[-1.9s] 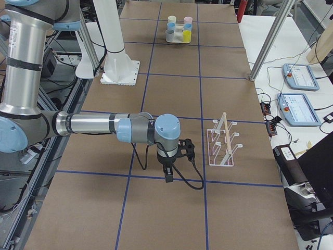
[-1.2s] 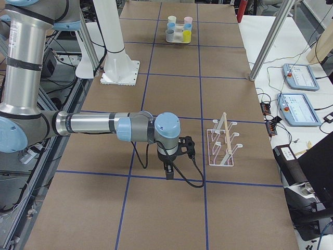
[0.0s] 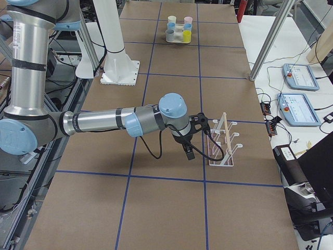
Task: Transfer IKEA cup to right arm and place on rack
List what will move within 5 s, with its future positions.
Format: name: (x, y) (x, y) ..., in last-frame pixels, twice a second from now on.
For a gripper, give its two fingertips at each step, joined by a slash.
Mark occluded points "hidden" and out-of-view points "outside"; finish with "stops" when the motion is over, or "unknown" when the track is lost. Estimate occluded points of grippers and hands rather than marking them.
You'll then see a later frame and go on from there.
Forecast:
pink cup: (188, 21) (188, 21) (188, 21) (188, 21) (188, 21) (188, 22) (187, 22) (187, 22) (191, 15) (195, 8) (195, 4)
robot's left gripper: outside outside/(197, 2) (197, 7)/(192, 11) (194, 12)/(190, 16) (193, 16)/(190, 19) (192, 18)/(190, 20) (191, 19)/(190, 20) (190, 20)/(190, 20) (193, 12)/(193, 12) (198, 4)/(198, 4) outside
robot's right gripper: (185, 139)/(191, 156) (188, 125)/(193, 141) (187, 117)/(190, 132) (187, 116)/(189, 130) (186, 116)/(189, 131) (186, 117)/(188, 131) (185, 117)/(188, 131) (186, 116)/(189, 130) (189, 108)/(193, 122) (193, 91)/(201, 104) (195, 75)/(203, 85)

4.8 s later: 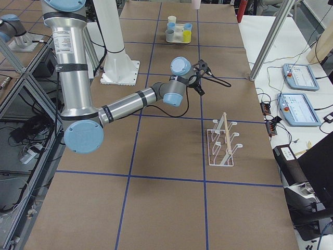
pink cup: (196, 3) (193, 7) (191, 11) (189, 18) (188, 25) (187, 31) (185, 32) (183, 32) stops
robot's left gripper: outside outside (191, 12)/(191, 12) (186, 22)/(186, 21) (187, 30)/(187, 30) (187, 32)/(187, 32) (185, 32)/(185, 32) (183, 34)/(183, 34) (182, 34)/(182, 34) stops
robot's right gripper: (194, 82)/(202, 92) (194, 67)/(203, 76) (186, 52)/(197, 57) (177, 45)/(189, 49) (175, 42)/(186, 45) stops

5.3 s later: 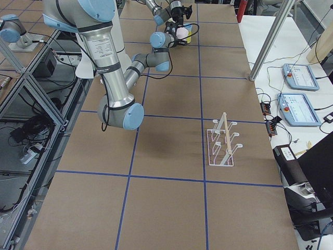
pink cup: (182, 33) (182, 33) (186, 38) (192, 46) (200, 55) (219, 69) (236, 84) (242, 102) (242, 110) (241, 114) (239, 117)
robot's left gripper: (182, 37)/(182, 36) (182, 36)/(182, 36) (181, 36)/(182, 35) (181, 36)/(182, 30) (186, 35)/(186, 33) (186, 32)/(184, 31) stops
robot's right gripper: (176, 41)/(186, 43) (177, 41)/(185, 43) (178, 41)/(186, 43) (182, 47)/(190, 49) (193, 59)/(202, 62) (213, 70)/(224, 69) (234, 90)/(245, 84) (244, 107)/(253, 100) (244, 119)/(253, 112) (241, 121)/(251, 114) (239, 122)/(248, 116)

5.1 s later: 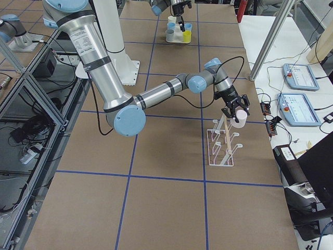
pink cup: (239, 118) (237, 120) (235, 123) (234, 128) stops
robot's left gripper: (185, 32)/(183, 30) (185, 32)/(183, 30) (184, 32)/(183, 31) (184, 32)/(183, 31) (184, 31)/(183, 29) (187, 23)/(184, 23) (191, 18)/(186, 21) (195, 18)/(190, 22) (196, 18)/(192, 22) (194, 18)/(191, 23) (192, 20)/(189, 24)
robot's right gripper: (238, 122)/(248, 116) (235, 124)/(245, 117) (234, 124)/(243, 118) (232, 124)/(245, 114) (231, 112)/(245, 103) (221, 95)/(236, 88) (204, 70)/(214, 72) (194, 59)/(202, 64) (192, 59)/(199, 65) stops

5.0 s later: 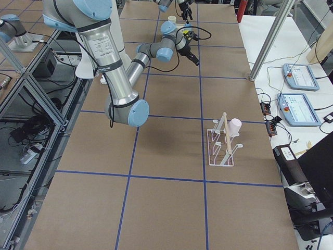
light blue cup: (187, 28) (187, 28) (187, 27) (187, 24) (189, 16) (190, 8) (190, 8) (188, 16) (187, 24) (187, 31) (184, 35)
robot's left gripper: (193, 20)/(189, 24) (191, 23)/(188, 26) (191, 25)/(190, 26) (189, 24)/(189, 24) (194, 11)/(193, 11) (195, 3)/(195, 3) (191, 6)/(191, 6) (187, 23)/(187, 22) (187, 30)/(187, 30) (187, 33)/(188, 33) (184, 36)/(184, 36)
robot's right gripper: (190, 59)/(198, 65) (190, 60)/(198, 66) (190, 60)/(197, 66) (190, 60)/(198, 66) (190, 60)/(198, 65) (189, 57)/(197, 63) (185, 53)/(194, 58) (181, 49)/(191, 53) (179, 46)/(189, 50) (177, 45)/(187, 48) (177, 45)/(187, 47)

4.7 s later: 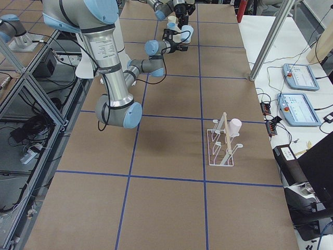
light blue cup: (186, 34) (183, 36) (180, 38) (181, 38) (182, 39) (182, 39) (183, 39) (187, 43) (192, 47) (202, 63) (212, 78)
robot's left gripper: (186, 34)/(187, 34) (182, 37)/(183, 37) (180, 40)/(180, 40) (181, 41)/(181, 41) (181, 42)/(182, 41) (182, 42)/(182, 42) (181, 42)/(182, 41) (181, 40)/(184, 35) (181, 34)/(183, 29) stops
robot's right gripper: (177, 45)/(187, 48) (177, 45)/(187, 47) (176, 45)/(187, 47) (176, 45)/(187, 48) (177, 45)/(187, 48) (178, 45)/(186, 47) (179, 45)/(187, 46) (181, 46)/(188, 47) (188, 52)/(196, 53) (198, 61)/(206, 61) (209, 80)/(218, 76)

